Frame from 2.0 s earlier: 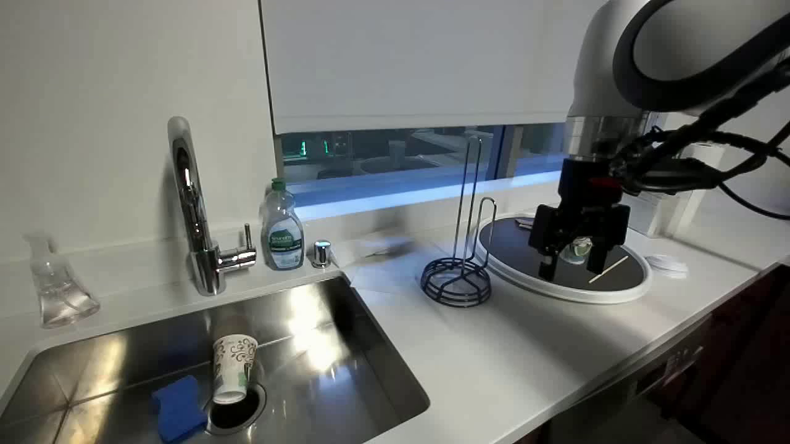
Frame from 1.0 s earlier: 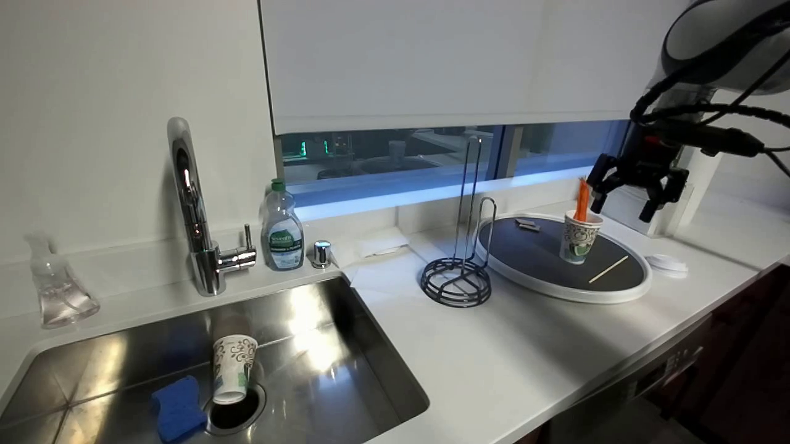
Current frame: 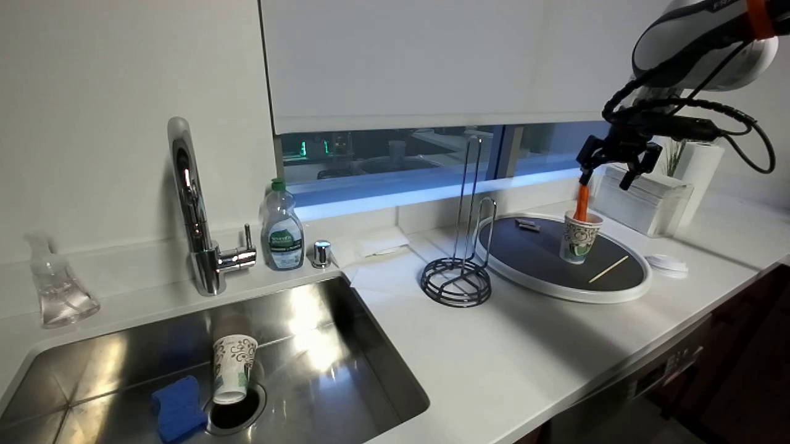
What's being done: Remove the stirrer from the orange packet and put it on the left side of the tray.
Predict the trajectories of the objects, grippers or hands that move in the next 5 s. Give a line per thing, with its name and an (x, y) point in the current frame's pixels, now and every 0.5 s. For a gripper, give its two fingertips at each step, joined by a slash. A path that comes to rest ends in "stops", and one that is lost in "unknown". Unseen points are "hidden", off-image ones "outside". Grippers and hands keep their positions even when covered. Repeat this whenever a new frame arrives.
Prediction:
gripper: (621, 189)/(584, 185) (614, 184)/(580, 182) (616, 175)/(583, 174) (609, 174)/(582, 174) (598, 175)/(581, 175) (588, 176)/(587, 176) (591, 175)/(587, 175) (601, 174)/(579, 175) (596, 176)/(581, 176) (588, 177)/(586, 177) (587, 175)/(585, 175)

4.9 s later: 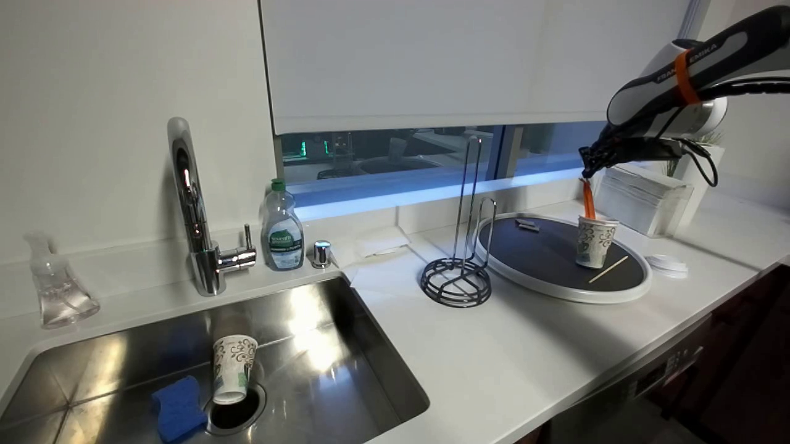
wooden stirrer: (591, 218) (580, 208) (579, 199) (583, 191) (586, 183) (597, 181) (602, 181) (614, 167) (626, 151) (630, 134) (620, 129)
orange packet: (592, 222) (580, 211) (579, 201) (583, 193) (586, 184) (597, 183) (601, 203) (610, 195) (621, 183) (621, 170) (609, 166)
patterned paper cup: (595, 242) (586, 237) (582, 236) (580, 236) (579, 236) (584, 237) (600, 240) stops
gripper: (587, 176)/(585, 176) (581, 164)/(579, 164) (574, 148)/(572, 148) (582, 138)/(580, 138) (590, 136)/(588, 136) (602, 135)/(600, 135) (608, 134)/(606, 134) (613, 133)/(611, 133) (635, 104)/(633, 105) (646, 84)/(644, 84) (638, 77)/(636, 77)

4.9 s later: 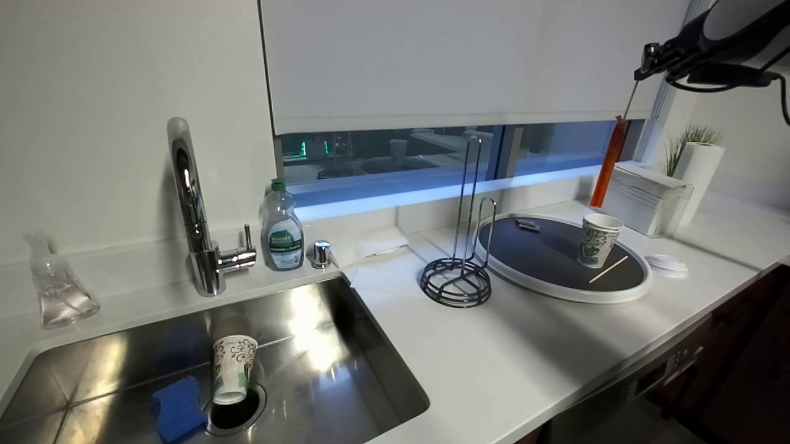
wooden stirrer: (620, 126) (620, 149) (627, 126) (632, 118) (636, 122) stops
orange packet: (609, 163) (612, 185) (616, 166) (619, 161) (622, 167) stops
gripper: (638, 77)/(636, 77) (631, 99)/(628, 98) (639, 80)/(637, 80) (651, 67)/(648, 67) (648, 75)/(646, 75) (655, 74)/(653, 74) (652, 75)/(650, 75) (653, 71)/(651, 70) (655, 72)/(653, 72) (661, 65)/(658, 65) (654, 80)/(651, 80)

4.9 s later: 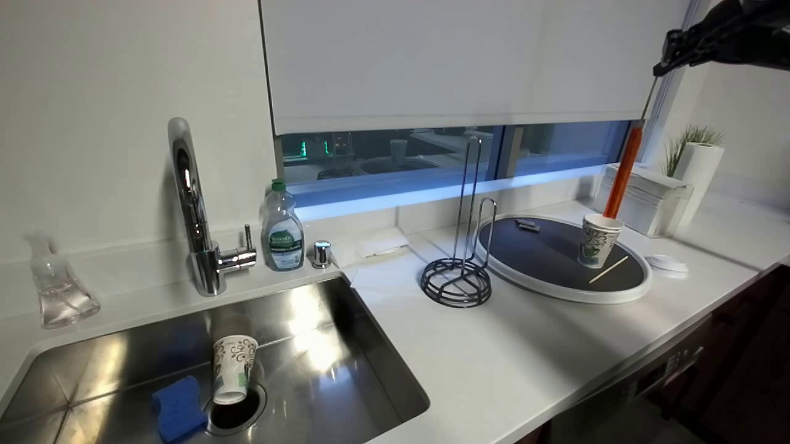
wooden stirrer: (639, 125) (646, 89) (638, 134) (643, 129) (647, 123) (652, 117) (648, 121) (645, 124) (632, 144) (612, 158) (590, 170)
orange packet: (623, 171) (627, 140) (623, 184) (625, 214) (626, 244) (627, 273) stops
gripper: (658, 74)/(655, 73) (674, 30)/(672, 29) (652, 83)/(650, 83) (661, 55)/(658, 54) (661, 73)/(658, 72) (667, 67)/(665, 67) (665, 66)/(663, 66) (659, 74)/(657, 74) (644, 95)/(641, 95) (622, 107)/(619, 107) (587, 121)/(585, 121)

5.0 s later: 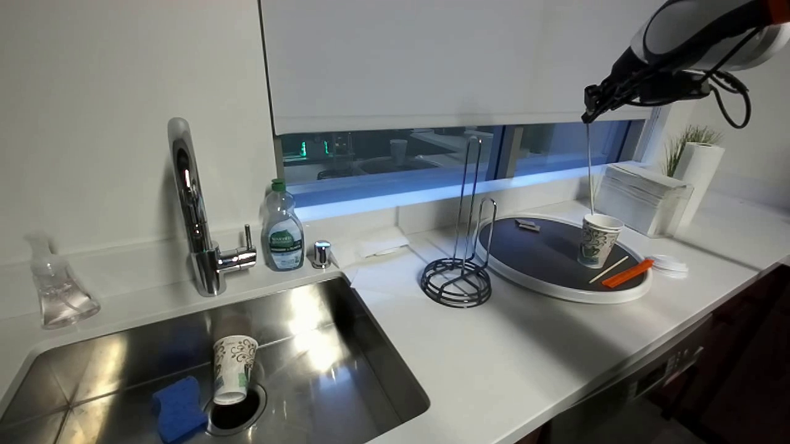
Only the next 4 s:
wooden stirrer: (590, 170) (587, 196) (579, 220) (567, 234) (561, 243) (563, 261) (559, 256) stops
gripper: (587, 121)/(585, 121) (565, 152)/(563, 153) (547, 184)/(546, 185) (534, 199)/(533, 200) (528, 208)/(527, 209) (528, 212)/(525, 216) (532, 204)/(519, 215) (535, 191)/(517, 202) (552, 179)/(529, 187)

